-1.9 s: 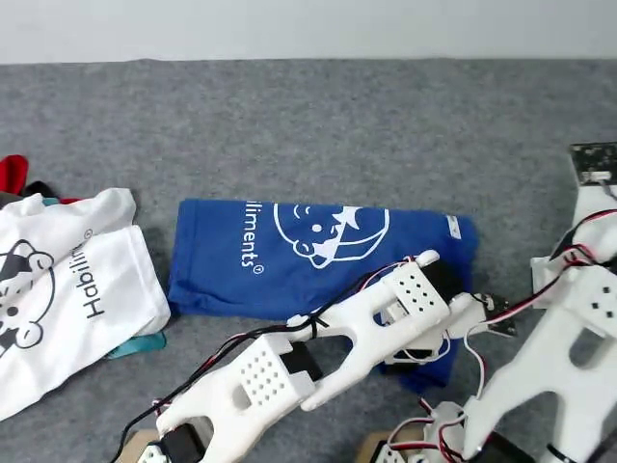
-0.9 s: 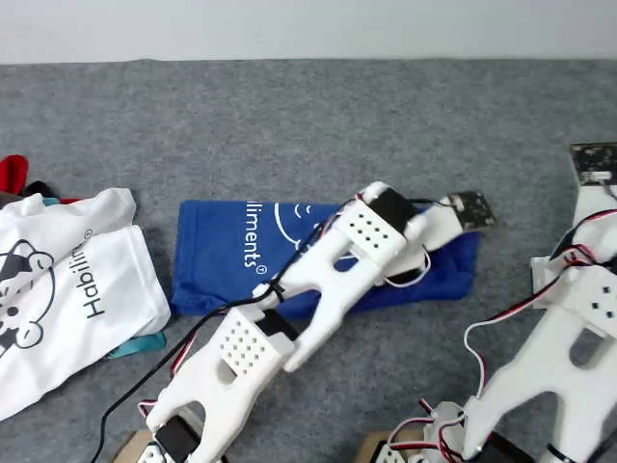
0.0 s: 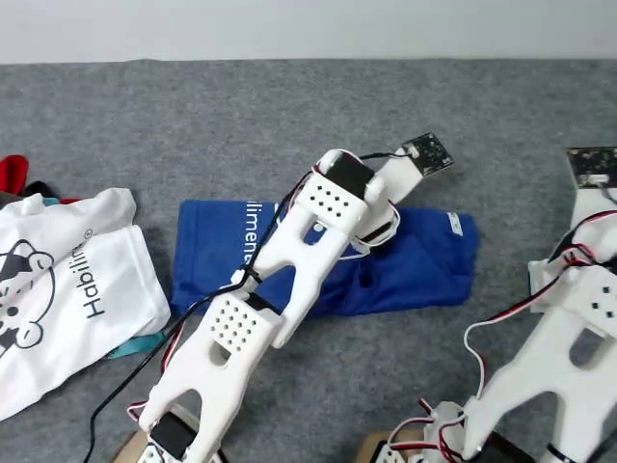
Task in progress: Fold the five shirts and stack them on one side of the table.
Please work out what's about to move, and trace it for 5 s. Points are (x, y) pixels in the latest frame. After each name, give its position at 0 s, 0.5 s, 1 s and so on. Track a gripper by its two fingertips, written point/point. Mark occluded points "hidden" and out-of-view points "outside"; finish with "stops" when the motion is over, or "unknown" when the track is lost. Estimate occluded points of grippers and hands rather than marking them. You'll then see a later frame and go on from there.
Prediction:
blue printed T-shirt: (323, 259) (323, 259) (323, 259) (323, 259) (323, 259) (323, 259) (323, 259) (322, 259) (320, 257) (330, 254) (356, 252)
left gripper: (349, 248)/(371, 254) (362, 251)/(379, 258) (341, 283)/(353, 290) (341, 288)/(352, 296) (265, 272)/(291, 276) (189, 255)/(231, 257) (162, 257)/(208, 257) (173, 265)/(205, 266) (189, 248)/(199, 250) (220, 224)/(228, 227) (291, 203)/(300, 207)
right gripper: (569, 286)/(580, 288) (569, 286)/(580, 288) (569, 286)/(580, 288) (558, 282)/(570, 285) stops

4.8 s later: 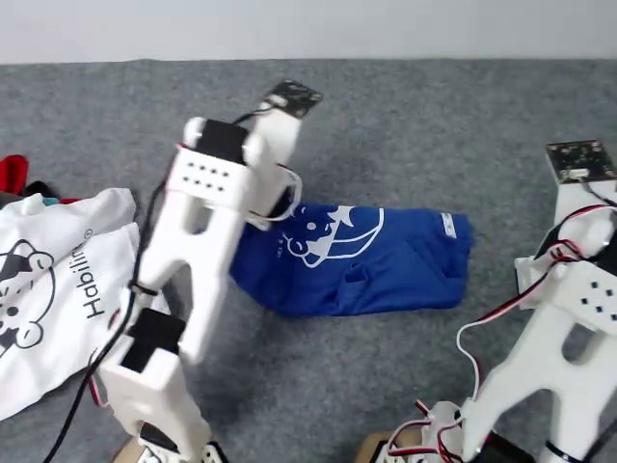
blue printed T-shirt: (345, 253) (371, 251) (387, 251) (389, 257) stops
left gripper: (258, 205)/(267, 209) (340, 200)/(349, 205) (383, 224)/(394, 231) (385, 220)/(400, 230) (327, 188)/(344, 197) (218, 176)/(233, 179) (135, 215)/(150, 215) (107, 246)/(123, 246) stops
right gripper: (555, 283)/(567, 286) (555, 283)/(567, 286) (555, 283)/(567, 286) (555, 283)/(567, 286) (526, 277)/(538, 279) (454, 261)/(467, 260) (391, 252)/(406, 245) (366, 275)/(385, 259) (370, 271)/(390, 255) (364, 272)/(383, 259) (373, 279)/(382, 271)

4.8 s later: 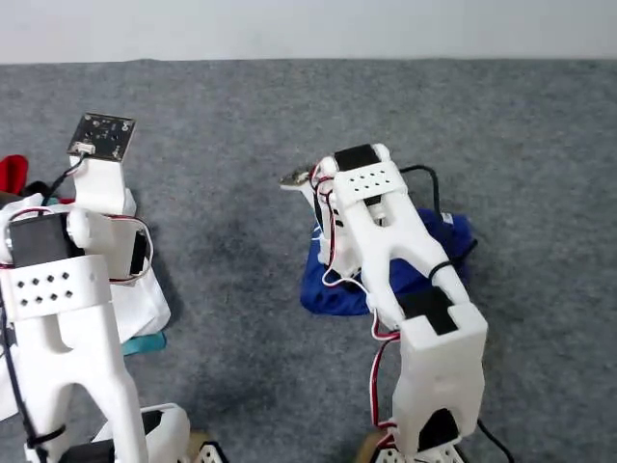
right gripper: (364, 276)/(374, 268) (386, 283)/(394, 276) (426, 296)/(435, 290) (424, 304)/(439, 298) (360, 292)/(384, 280) (345, 300)/(361, 288) (347, 260)/(368, 245) (365, 237)/(385, 227) (378, 223)/(397, 216) (384, 234)/(394, 229) (430, 243)/(440, 238)

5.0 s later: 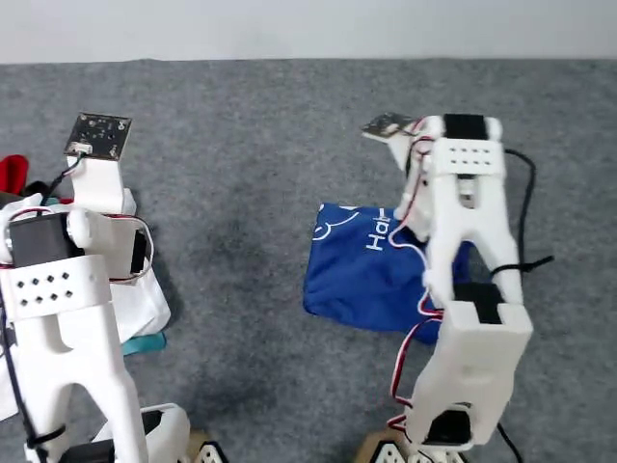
blue printed T-shirt: (389, 269) (389, 271) (390, 272) (391, 272) (391, 273) (391, 273) (391, 273) (393, 269) (398, 260) (402, 251) (405, 248)
left gripper: (103, 249)/(119, 249) (103, 249)/(119, 249) (105, 255)/(121, 255) (107, 262)/(123, 262) (110, 270)/(125, 270) stops
right gripper: (430, 243)/(440, 238) (437, 292)/(447, 286) (433, 311)/(446, 302) (426, 322)/(443, 311) (419, 334)/(441, 319) (425, 297)/(446, 287) (430, 260)/(452, 255) (438, 231)/(459, 230) (452, 214)/(468, 214) (465, 198)/(477, 198) (469, 191)/(481, 192)

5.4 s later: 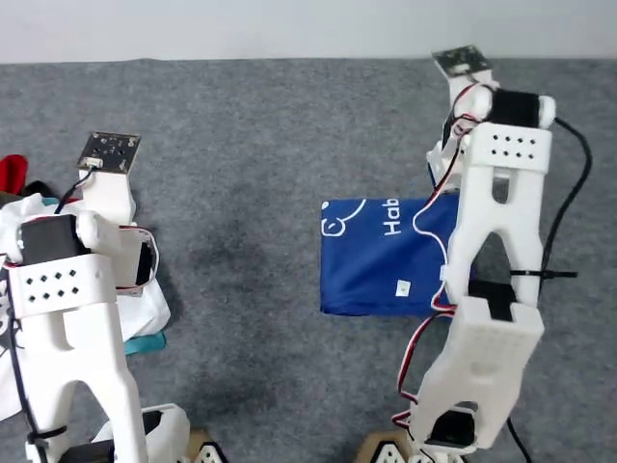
blue printed T-shirt: (404, 253) (403, 256) (403, 257) (403, 258) (403, 258) (403, 261) (403, 262) (403, 259) (404, 257) (434, 225) (431, 213)
left gripper: (110, 270)/(125, 270) (110, 270)/(125, 270) (110, 270)/(125, 270) (110, 270)/(125, 270) (110, 270)/(125, 270) (110, 270)/(125, 270) (110, 270)/(125, 270) (110, 270)/(125, 270) (110, 270)/(125, 270) (110, 270)/(125, 270) (111, 287)/(126, 287)
right gripper: (457, 191)/(476, 190) (452, 278)/(469, 270) (443, 274)/(467, 267) (450, 296)/(469, 288) (424, 296)/(444, 286) (403, 305)/(421, 295) (428, 275)/(453, 269) (438, 266)/(460, 262) (443, 259)/(458, 255) (482, 211)/(492, 207) (476, 182)/(493, 176)

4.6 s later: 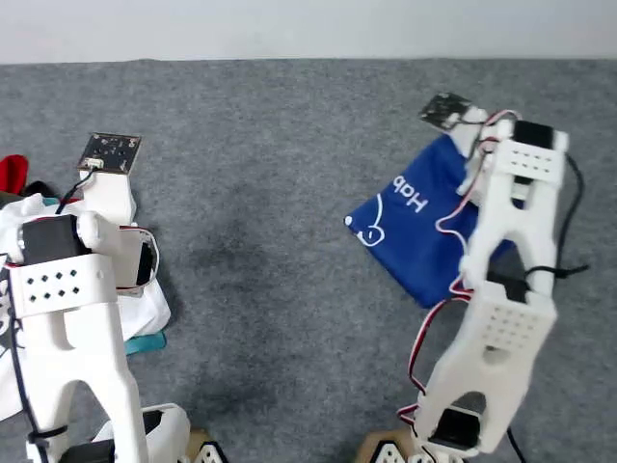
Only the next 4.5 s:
blue printed T-shirt: (442, 217) (428, 212) (428, 212) (428, 212) (429, 212) (461, 224) (536, 254) (559, 265) stops
left gripper: (110, 270)/(125, 270) (112, 291)/(126, 291) (112, 291)/(126, 291) (112, 291)/(126, 291) (112, 291)/(126, 291) (112, 291)/(126, 291) (112, 291)/(126, 291) (112, 291)/(126, 291) (71, 300)/(87, 298) (86, 323)/(123, 323)
right gripper: (492, 200)/(500, 195) (472, 177)/(492, 171) (454, 184)/(479, 184) (435, 207)/(466, 205) (437, 220)/(462, 217) (487, 227)/(497, 229) (575, 251)/(583, 257) (611, 263)/(613, 272) (607, 261)/(615, 272) (544, 292)/(560, 296)

